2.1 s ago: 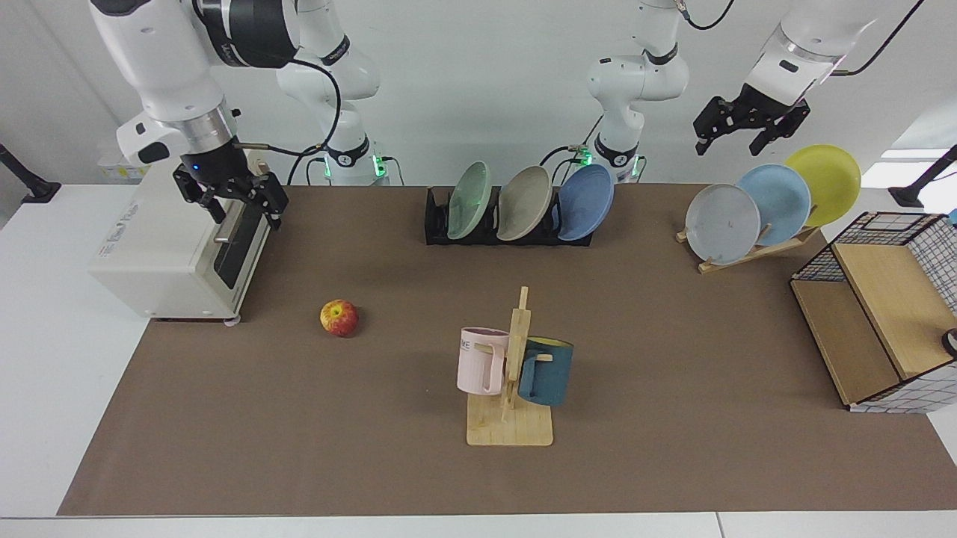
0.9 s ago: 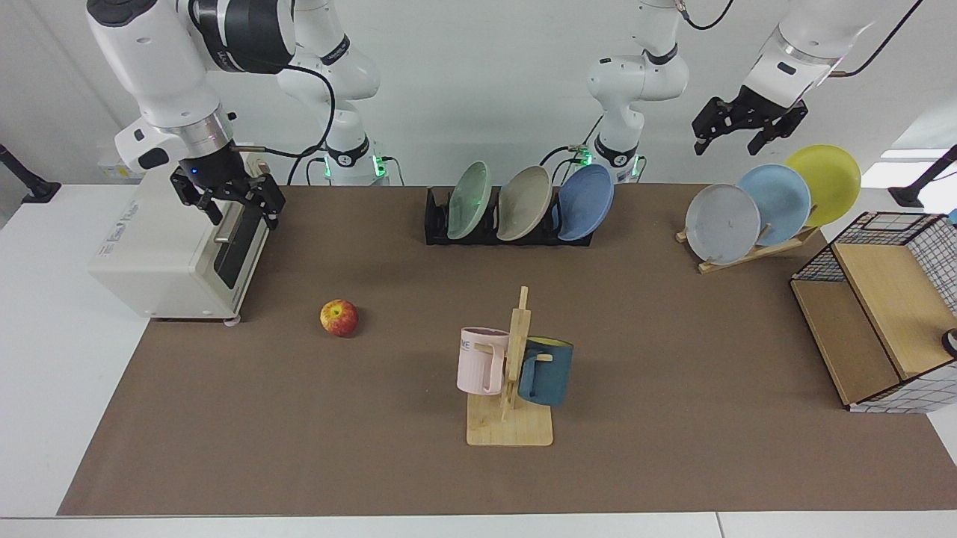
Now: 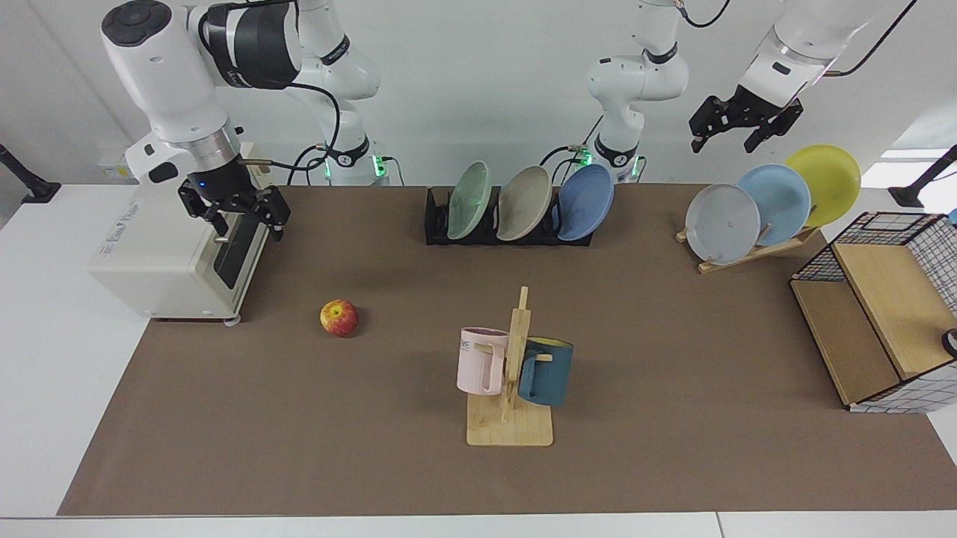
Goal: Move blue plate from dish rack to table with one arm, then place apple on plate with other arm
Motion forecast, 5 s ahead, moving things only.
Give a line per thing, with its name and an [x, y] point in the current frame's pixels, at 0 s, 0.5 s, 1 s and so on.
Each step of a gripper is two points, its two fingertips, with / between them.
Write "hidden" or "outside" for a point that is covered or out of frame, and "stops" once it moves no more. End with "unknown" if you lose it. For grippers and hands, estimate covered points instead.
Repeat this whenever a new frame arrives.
red-yellow apple: [339, 317] [339, 317] [339, 317] [339, 317] [340, 317] [341, 318] [341, 318] [335, 313] [324, 296] [318, 272] [318, 266]
blue plate: [585, 202] [585, 202] [585, 202] [585, 202] [585, 202] [585, 202] [588, 202] [594, 202] [600, 217] [601, 260] [570, 301]
robot's left gripper: [696, 150]/[746, 149] [690, 150]/[737, 149] [640, 165]/[684, 164] [607, 182]/[647, 180] [600, 188]/[627, 187] [610, 189]/[614, 189] [613, 186]/[617, 185] [623, 178]/[626, 178] [649, 198]/[651, 198] [654, 247]/[656, 246] [607, 308]/[609, 308]
robot's right gripper: [227, 235]/[278, 239] [232, 243]/[283, 247] [277, 279]/[325, 279] [307, 316]/[351, 314] [326, 331]/[366, 329] [324, 329]/[365, 327] [329, 328]/[362, 326] [323, 329]/[357, 327] [307, 305]/[345, 305] [303, 278]/[343, 279] [304, 278]/[344, 279]

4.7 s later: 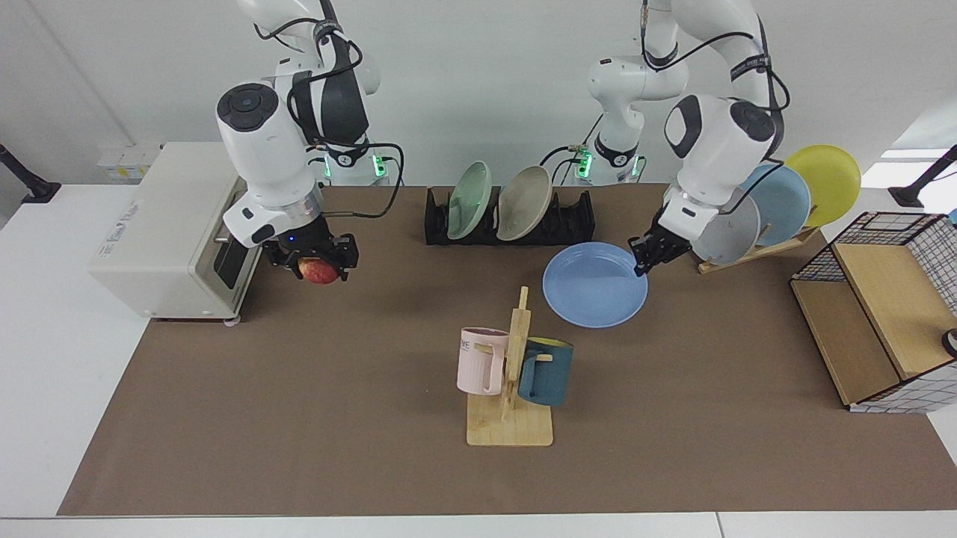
red-yellow apple: [317, 266] [319, 266] [331, 265] [350, 263] [376, 257] [411, 247] [450, 248] [490, 270] [513, 289] stops
blue plate: [595, 284] [548, 315] [532, 305] [526, 302] stops
robot's left gripper: [636, 276]/[639, 276] [589, 309]/[591, 309] [570, 300]/[572, 300] [564, 300]/[567, 300] [556, 297]/[568, 298] [556, 286]/[591, 288] [647, 211]/[694, 211] [702, 176]/[754, 177] stops
robot's right gripper: [304, 278]/[344, 279] [305, 278]/[345, 279] [315, 277]/[354, 278] [334, 273]/[373, 275] [361, 267]/[399, 269] [395, 256]/[432, 259] [437, 253]/[474, 257] [480, 281]/[515, 287] [501, 298]/[534, 303] stops

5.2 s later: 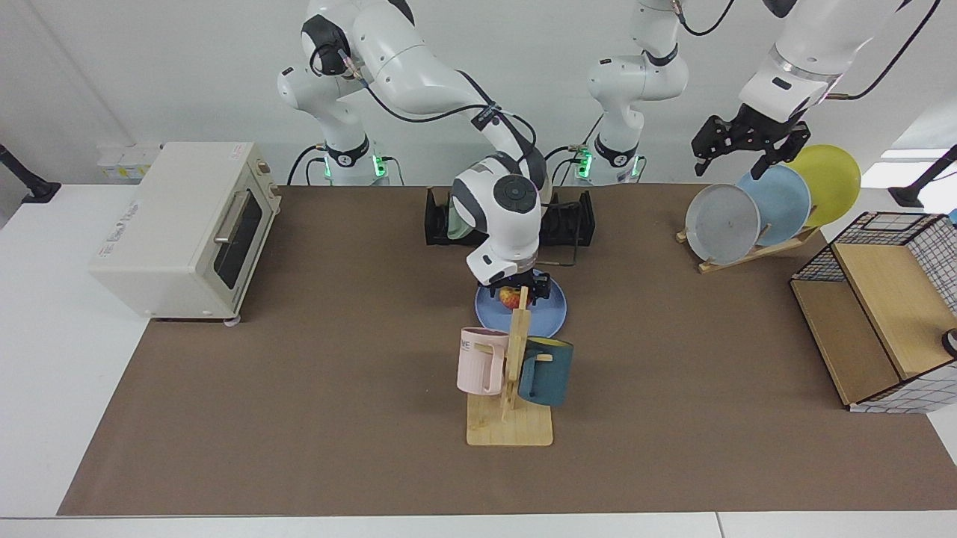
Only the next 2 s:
robot's right gripper: [495, 295]/[533, 302] [496, 292]/[536, 299] [443, 282]/[488, 291] [348, 291]/[396, 300] [255, 276]/[309, 276]

